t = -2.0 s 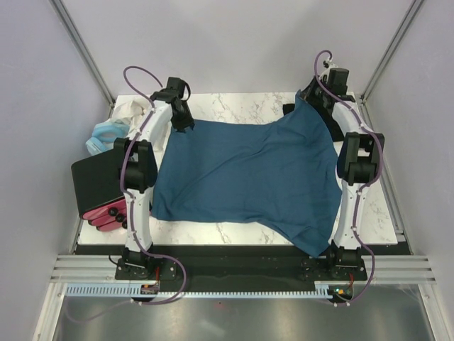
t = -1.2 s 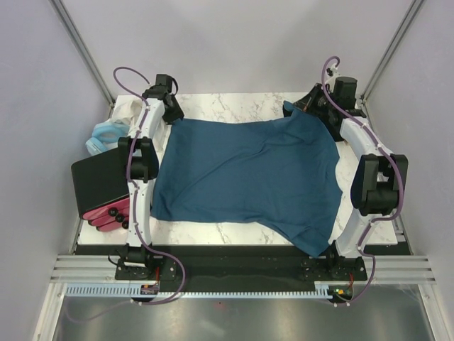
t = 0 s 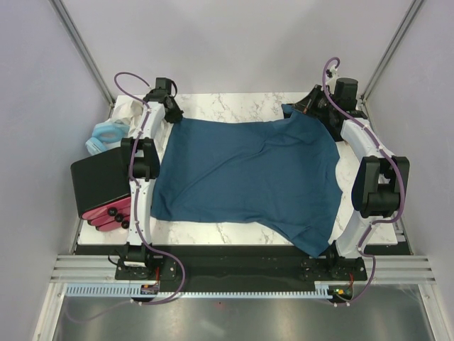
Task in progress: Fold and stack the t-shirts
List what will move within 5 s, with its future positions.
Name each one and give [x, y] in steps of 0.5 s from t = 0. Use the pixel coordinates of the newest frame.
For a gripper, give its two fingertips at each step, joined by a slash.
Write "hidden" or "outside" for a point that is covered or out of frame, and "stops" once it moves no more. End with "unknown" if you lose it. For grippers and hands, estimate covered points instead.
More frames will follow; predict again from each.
dark blue t-shirt: [255, 173] [255, 173] [255, 173] [255, 173] [255, 173] [255, 173] [254, 169] [254, 170] [254, 170] [254, 177] [254, 184]
robot's left gripper: [179, 121]/[180, 120] [179, 119]/[180, 118] [177, 117]/[182, 114] [177, 119]/[178, 119] [179, 118]/[179, 118] [178, 111]/[178, 111] [171, 114]/[171, 114] [176, 111]/[176, 111] [168, 120]/[168, 120] [165, 129]/[165, 129] [164, 143]/[164, 143]
robot's right gripper: [293, 107]/[293, 107] [293, 107]/[293, 107] [292, 107]/[292, 107] [292, 105]/[292, 105] [292, 108]/[292, 108] [301, 109]/[301, 109] [308, 94]/[308, 94] [306, 96]/[306, 96] [311, 91]/[311, 91] [308, 121]/[308, 121] [307, 138]/[307, 138]

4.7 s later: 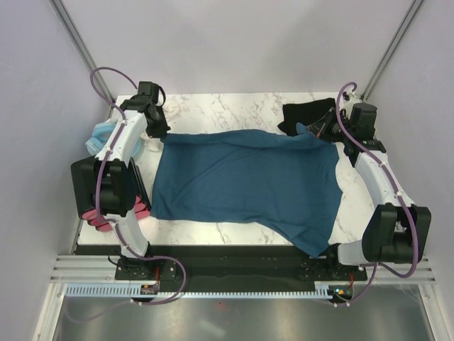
robot's left gripper: [164, 136]/[164, 136] [164, 146]/[164, 146] [166, 156]/[166, 156] [166, 163]/[166, 163] [161, 164]/[167, 162] [161, 158]/[167, 157] [162, 158]/[167, 157] [165, 158]/[169, 157] [165, 158]/[170, 157] [167, 158]/[171, 157] [170, 158]/[174, 157]
robot's right gripper: [308, 128]/[308, 128] [305, 154]/[305, 154] [307, 159]/[307, 159] [307, 169]/[307, 169] [307, 167]/[310, 169] [308, 155]/[312, 157] [307, 161]/[312, 164] [312, 168]/[320, 172] [315, 178]/[315, 178] [305, 181]/[305, 181] [292, 199]/[292, 199]

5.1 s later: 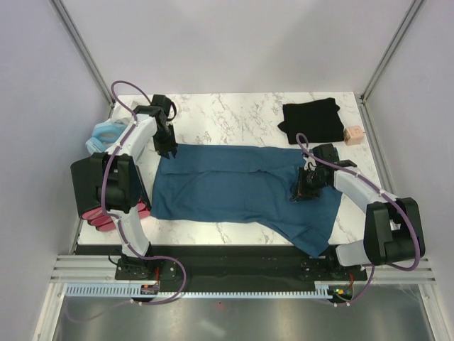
robot's right gripper: [291, 199]/[291, 199] [300, 206]/[302, 206] [301, 182]/[311, 183] [288, 175]/[296, 177] [285, 170]/[292, 171] [286, 170]/[295, 171] [287, 175]/[291, 175] [288, 171]/[288, 171] [275, 181]/[275, 181] [253, 196]/[263, 195] [257, 170]/[268, 169]

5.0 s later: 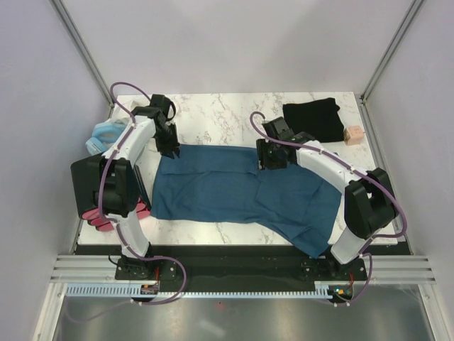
robot's left gripper: [175, 157]/[179, 156] [183, 149]/[187, 147] [196, 146]/[196, 146] [198, 155]/[198, 155] [193, 152]/[193, 152] [190, 150]/[191, 149] [188, 150]/[188, 150] [191, 159]/[191, 159] [192, 157]/[192, 157] [189, 144]/[190, 144] [183, 142]/[185, 141]
robot's right gripper: [259, 168]/[270, 167] [293, 161]/[303, 162] [310, 162]/[319, 164] [319, 158]/[327, 160] [330, 160]/[336, 162] [328, 152]/[336, 154] [305, 153]/[312, 154] [302, 167]/[302, 167] [299, 156]/[299, 156] [298, 154]/[303, 154] [303, 145]/[312, 147]

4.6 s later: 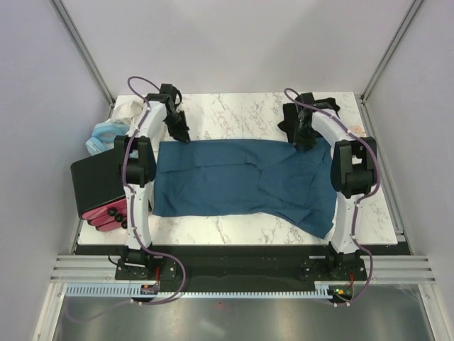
robot's left gripper: [188, 142]/[191, 141] [181, 148]/[185, 147] [176, 163]/[179, 162] [175, 169]/[178, 168] [174, 170]/[177, 169] [173, 170]/[177, 169] [173, 171]/[177, 170] [174, 177]/[177, 176] [171, 186]/[177, 184] [166, 196]/[173, 193] [160, 197]/[167, 195]
robot's right gripper: [298, 150]/[304, 151] [303, 154]/[313, 156] [302, 205]/[315, 209] [298, 219]/[312, 225] [296, 213]/[310, 219] [298, 214]/[308, 218] [306, 213]/[306, 213] [306, 205]/[306, 205] [305, 196]/[305, 196] [302, 187]/[302, 187] [297, 171]/[297, 171]

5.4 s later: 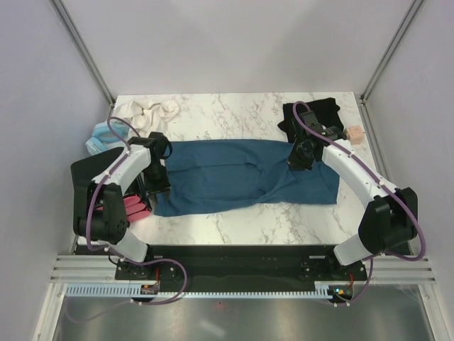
dark blue t-shirt: [246, 174] [246, 174] [245, 173] [245, 173] [245, 173] [245, 173] [245, 172] [245, 171] [247, 169] [248, 166] [249, 164]
robot's left gripper: [158, 202]/[165, 201] [154, 205]/[162, 204] [150, 204]/[158, 204] [154, 207]/[161, 207] [155, 209]/[163, 210] [157, 211]/[164, 211] [160, 211]/[161, 211] [160, 211]/[160, 211] [159, 196]/[159, 196] [153, 178]/[153, 178] [156, 167]/[156, 167]
robot's right gripper: [290, 168]/[290, 168] [286, 167]/[286, 167] [281, 164]/[281, 164] [281, 162]/[281, 162] [284, 160]/[284, 160] [283, 159]/[283, 159] [282, 157]/[282, 157] [282, 157]/[282, 157] [286, 152]/[286, 152] [297, 139]/[297, 139] [300, 145]/[300, 145]

